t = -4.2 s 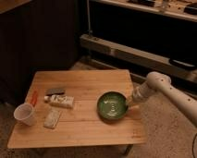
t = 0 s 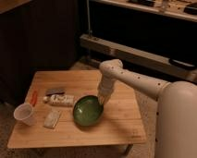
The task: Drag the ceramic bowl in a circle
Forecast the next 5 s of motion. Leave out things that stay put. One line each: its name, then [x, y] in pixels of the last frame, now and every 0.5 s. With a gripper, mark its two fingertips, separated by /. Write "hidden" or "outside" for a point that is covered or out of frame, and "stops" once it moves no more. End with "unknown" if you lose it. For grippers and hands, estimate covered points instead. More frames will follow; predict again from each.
green ceramic bowl: [88, 111] [88, 109] [88, 106] [88, 106] [88, 106] stops
robot's right gripper: [101, 104]/[100, 104] [101, 101]/[100, 102] [101, 99]/[100, 99] [104, 95]/[103, 95] [110, 94]/[109, 94] [115, 97]/[114, 97] [114, 101]/[113, 101] [113, 105]/[112, 105] [110, 108]/[109, 108] [106, 109]/[105, 109] [102, 107]/[101, 108]

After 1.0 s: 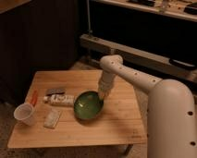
robot's right gripper: [101, 99]/[100, 99] [104, 95]/[103, 95] [110, 94]/[109, 94] [115, 97]/[114, 97] [114, 101]/[113, 101] [113, 105]/[112, 105] [110, 108]/[109, 108] [106, 109]/[105, 109] [102, 107]/[101, 108] [101, 105]/[100, 105] [101, 98]/[100, 98]

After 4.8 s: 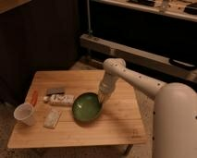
robot's right gripper: [101, 102]/[100, 102] [105, 92]/[104, 92] [116, 92]/[115, 92] [124, 95]/[121, 94] [119, 100]/[118, 99] [116, 105]/[115, 105] [113, 110]/[112, 110] [107, 112]/[106, 111] [102, 111]/[101, 111] [99, 108]/[98, 108] [101, 105]/[100, 105]

